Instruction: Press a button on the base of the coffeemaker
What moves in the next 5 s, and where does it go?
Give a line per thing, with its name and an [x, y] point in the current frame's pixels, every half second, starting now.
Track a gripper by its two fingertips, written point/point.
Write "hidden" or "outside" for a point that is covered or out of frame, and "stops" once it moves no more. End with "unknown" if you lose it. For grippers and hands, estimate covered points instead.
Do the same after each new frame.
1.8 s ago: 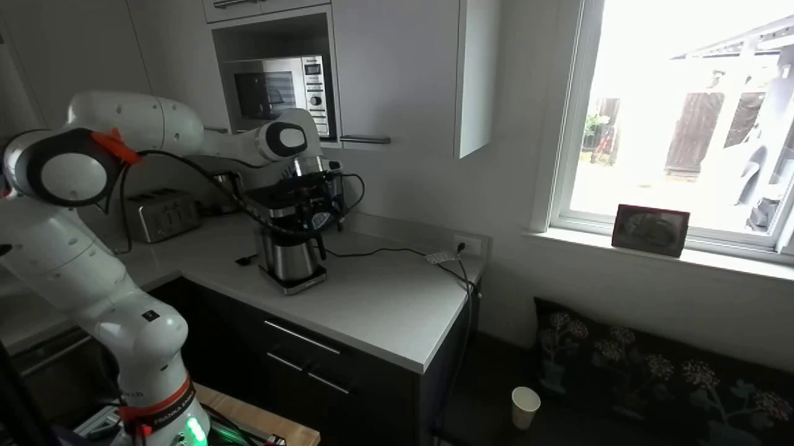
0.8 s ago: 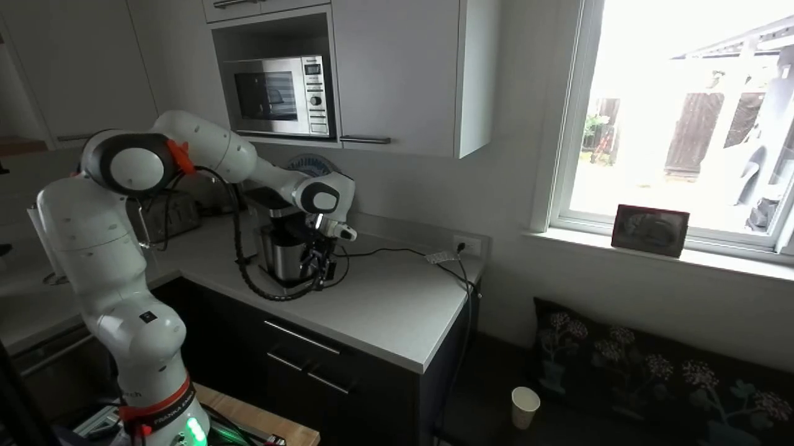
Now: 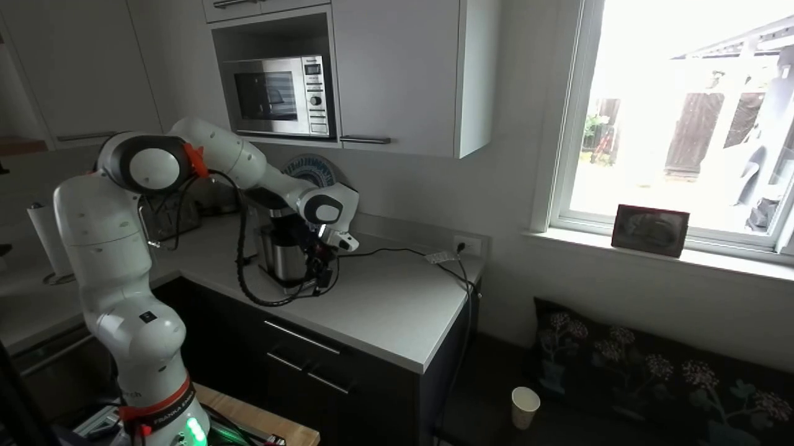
gripper: [316, 297]/[308, 283] [305, 303]/[306, 286] [304, 302]/[306, 285] [305, 303]/[307, 286] [307, 303]/[314, 287] [305, 301]/[317, 287] [304, 300]/[317, 289] [303, 295]/[308, 291] stops

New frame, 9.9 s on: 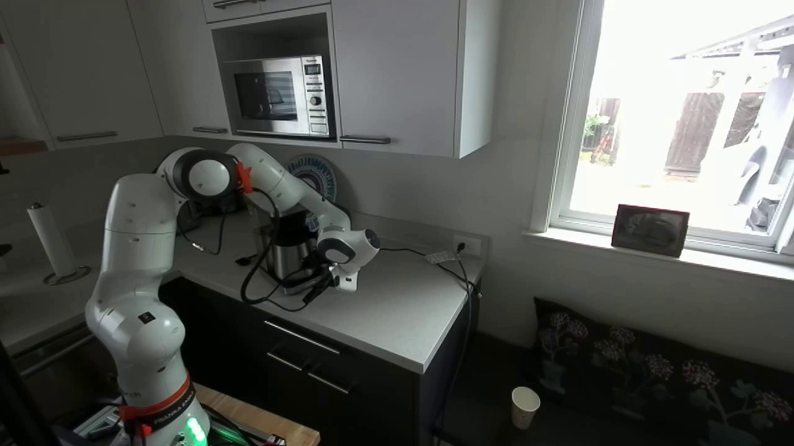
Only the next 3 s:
gripper: [306, 303]/[318, 291] [322, 301]/[331, 286] [335, 297]/[339, 280] [341, 289]/[340, 274] [341, 278]/[336, 263] [336, 260]/[326, 246] [330, 252]/[318, 238]

